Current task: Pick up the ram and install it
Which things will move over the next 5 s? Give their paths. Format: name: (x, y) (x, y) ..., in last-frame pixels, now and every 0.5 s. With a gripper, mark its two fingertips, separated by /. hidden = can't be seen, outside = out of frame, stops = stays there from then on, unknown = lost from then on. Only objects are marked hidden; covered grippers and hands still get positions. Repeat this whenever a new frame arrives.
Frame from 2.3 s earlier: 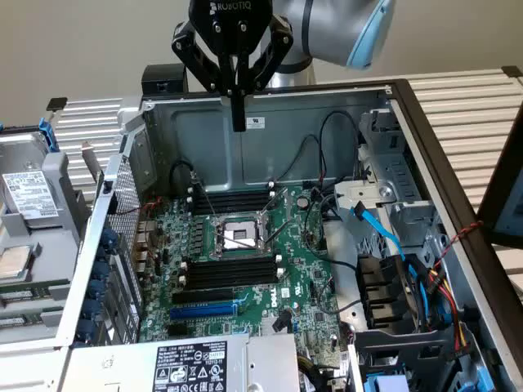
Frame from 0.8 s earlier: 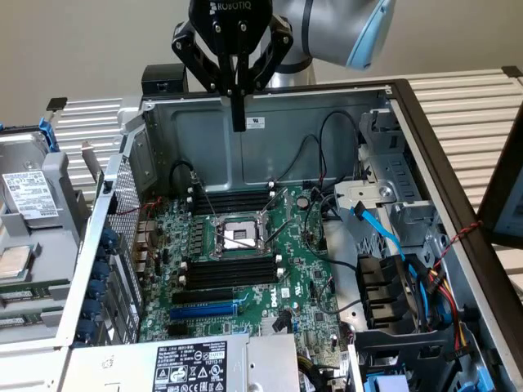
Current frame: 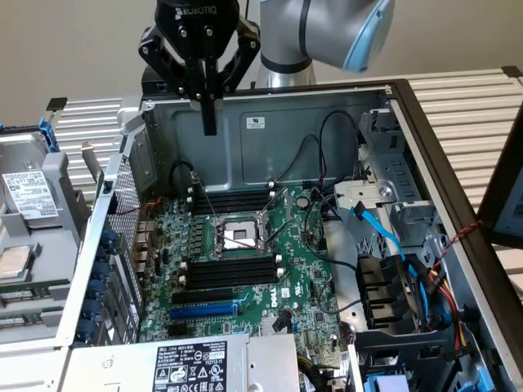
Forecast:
black Robotiq gripper: (208, 135)/(214, 134) (189, 137)/(195, 136) (170, 140)/(176, 139) (151, 142)/(157, 141) (132, 145)/(138, 144) (114, 146)/(120, 145) (92, 149)/(99, 148) (71, 152)/(78, 151) (51, 155)/(57, 154) (35, 159)/(40, 158) (19, 162)/(22, 161)

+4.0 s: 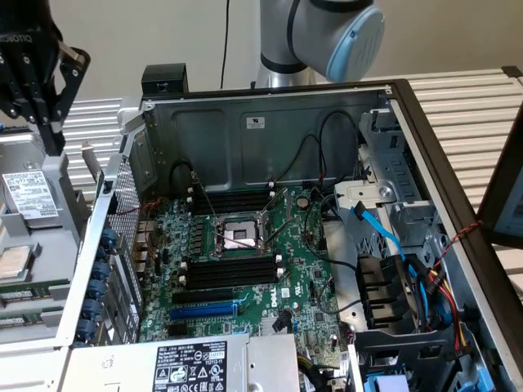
black Robotiq gripper: (51, 155)/(57, 154) (35, 159)/(40, 158) (19, 162)/(22, 161) (3, 166)/(5, 164) (0, 167)/(1, 166) (0, 168)/(0, 166) (0, 169)/(0, 167) (0, 170)/(0, 168) (0, 171)/(1, 169) (0, 173)/(1, 171) (0, 176)/(2, 174)

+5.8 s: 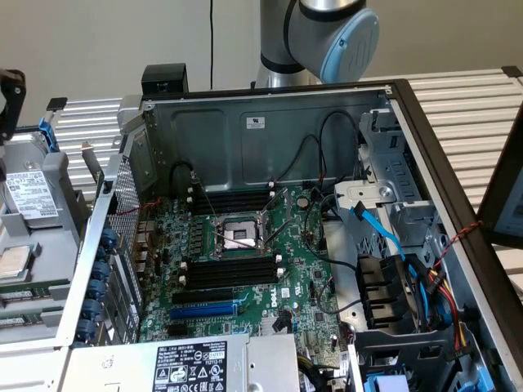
black Robotiq gripper: (0, 181)/(3, 179) (0, 184)/(4, 181) (1, 187)/(6, 184) (3, 191)/(7, 188) (4, 195)/(9, 192) (6, 199)/(11, 195) (7, 204)/(13, 200) (7, 210)/(14, 205) (7, 217)/(16, 210) (9, 221)/(17, 214) (10, 225)/(19, 217)

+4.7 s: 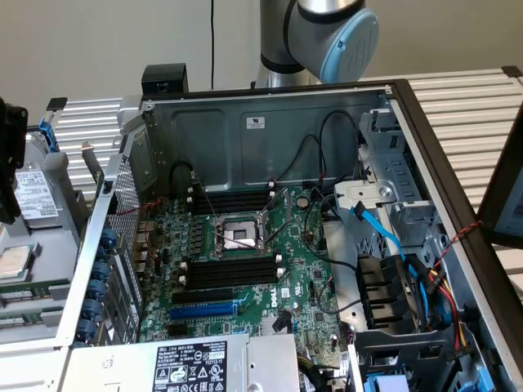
black Robotiq gripper: (10, 223)/(18, 216) (11, 227)/(19, 219) (9, 231)/(17, 222) (6, 234)/(13, 225) (4, 237)/(11, 228) (4, 241)/(11, 232) (4, 245)/(11, 235) (4, 250)/(11, 240) (5, 255)/(11, 244) (6, 258)/(11, 247) (6, 261)/(11, 250)

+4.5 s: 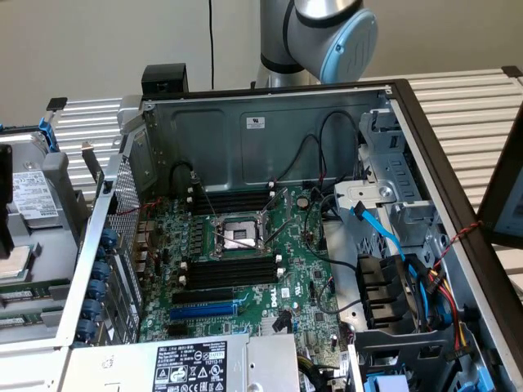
black Robotiq gripper: (6, 258)/(11, 247) (6, 261)/(11, 250) (6, 265)/(11, 253) (6, 268)/(11, 256) (6, 271)/(12, 260) (8, 274)/(14, 263) (11, 278)/(16, 267) (13, 282)/(17, 271) (15, 287)/(19, 275) (20, 291)/(23, 279) (25, 295)/(28, 283)

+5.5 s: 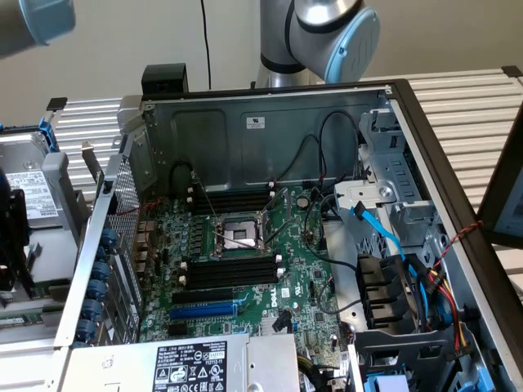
black Robotiq gripper: (29, 299)/(32, 287) (30, 302)/(32, 291) (31, 305)/(33, 293) (32, 306)/(34, 295) (32, 307)/(35, 297) (32, 308)/(35, 297) (31, 308)/(34, 297) (30, 308)/(33, 297) (29, 309)/(32, 296) (27, 312)/(30, 300) (28, 313)/(32, 301)

